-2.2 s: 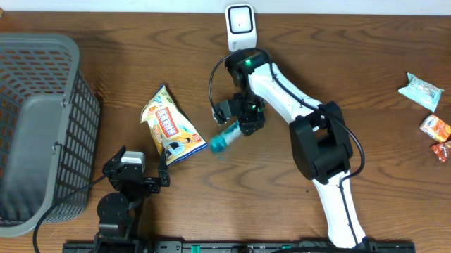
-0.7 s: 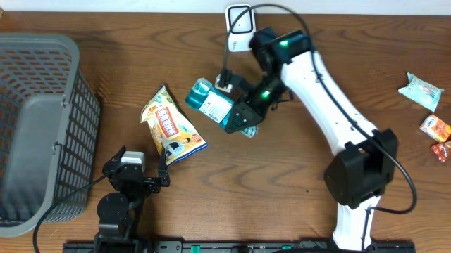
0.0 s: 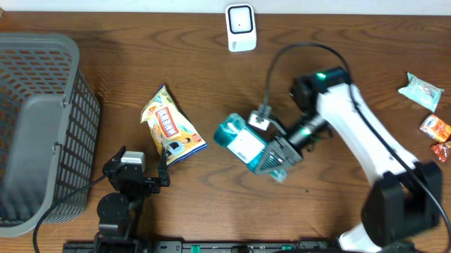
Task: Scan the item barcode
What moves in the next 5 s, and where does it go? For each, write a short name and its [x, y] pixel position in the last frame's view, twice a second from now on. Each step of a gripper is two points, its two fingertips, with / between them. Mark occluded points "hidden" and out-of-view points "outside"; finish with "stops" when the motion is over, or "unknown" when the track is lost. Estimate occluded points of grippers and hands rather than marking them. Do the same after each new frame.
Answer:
teal mouthwash bottle: [248, 147] [254, 141] [250, 101] [245, 55] [241, 13] [268, 21] [320, 45] [407, 91] [431, 100] stops
robot's right gripper: [256, 171]/[257, 167] [262, 169]/[262, 163] [260, 98]/[266, 92] [262, 62]/[268, 57] [252, 23]/[258, 18] [258, 25]/[264, 20] [342, 60]/[350, 58] [418, 101]/[429, 102] [382, 53]/[418, 62] [220, 76]/[245, 69] [151, 121]/[177, 103]

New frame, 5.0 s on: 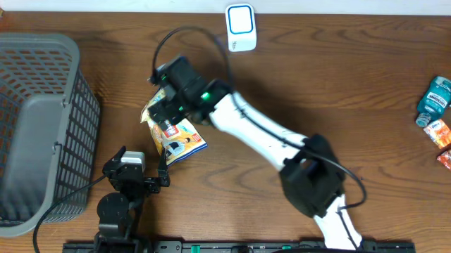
yellow snack bag: [171, 127] [173, 126] [201, 120] [229, 114] [251, 112] [250, 124] [246, 145] [243, 155] [243, 156] [242, 163] [240, 175]
robot's right gripper: [152, 118]/[178, 100] [170, 126]/[175, 124] [209, 118]/[209, 118] [241, 116]/[241, 116] [246, 113]/[247, 113] [248, 124]/[248, 123] [245, 145]/[253, 134] [227, 123]/[239, 113] [237, 138]/[237, 138] [240, 156]/[240, 156] [231, 127]/[231, 127]

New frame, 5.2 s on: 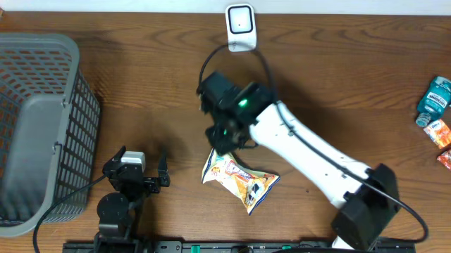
yellow snack bag: [240, 179] [243, 183] [250, 180] [250, 180] [254, 181] [254, 181] [254, 181] [254, 181] [254, 175] [246, 173] [235, 167]
robot's right gripper: [222, 145]/[222, 145] [227, 177]/[227, 177] [237, 160]/[237, 160] [221, 164]/[221, 164] [235, 168]/[235, 168] [220, 142]/[220, 142] [230, 166]/[230, 166] [217, 157]/[236, 146] [238, 184]/[262, 160] [253, 169]/[254, 168] [227, 169]/[227, 169]

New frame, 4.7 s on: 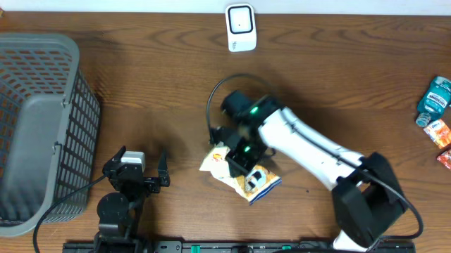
yellow snack bag: [240, 174] [231, 162] [246, 164] [250, 169] [249, 170] [244, 167] [242, 170] [244, 159] [243, 151] [251, 154] [261, 160]
robot's right gripper: [233, 174]/[234, 174] [225, 167]/[225, 167] [245, 168]/[266, 148] [229, 147]/[254, 129] [214, 165]/[234, 138] [221, 150]/[229, 137] [216, 145]/[216, 145] [223, 143]/[223, 143] [224, 124]/[224, 124] [244, 132]/[247, 132] [244, 130]/[248, 128]

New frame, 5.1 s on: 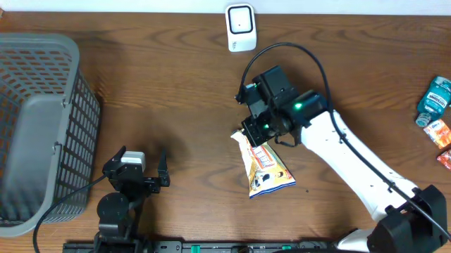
yellow snack bag: [264, 161] [265, 164] [264, 165] [263, 165] [257, 164] [257, 165] [257, 165] [256, 163] [251, 163] [243, 170] [235, 177]
robot's right gripper: [247, 131]/[247, 131] [256, 147]/[256, 147] [251, 129]/[251, 129] [249, 150]/[249, 150] [234, 146]/[234, 146] [228, 141]/[228, 141] [224, 151]/[228, 148] [229, 169]/[252, 145] [249, 164]/[255, 155] [235, 177]/[235, 176] [224, 182]/[224, 182]

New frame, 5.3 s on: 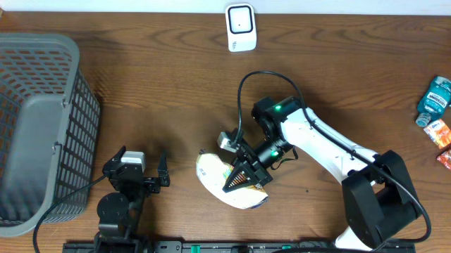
teal mouthwash bottle: [435, 100] [435, 100] [435, 100] [435, 100] [435, 100] [435, 102] [436, 106] [437, 111] stops
yellow snack bag: [230, 181] [228, 179] [233, 164] [255, 66] [262, 37] [286, 31] [335, 62] [385, 93] [405, 106] stops
small orange packet: [439, 134] [439, 134] [439, 134] [439, 134] [439, 134] [440, 135] [442, 139] [444, 143] stops
robot's right gripper: [223, 188]/[223, 188] [222, 187]/[221, 187] [227, 175]/[227, 175] [255, 71]/[256, 71] [261, 29]/[261, 29] [261, 21]/[262, 20] [331, 67]/[331, 66] [407, 101]/[408, 101] [413, 54]/outside [431, 24]/outside [396, 68]/[449, 73]

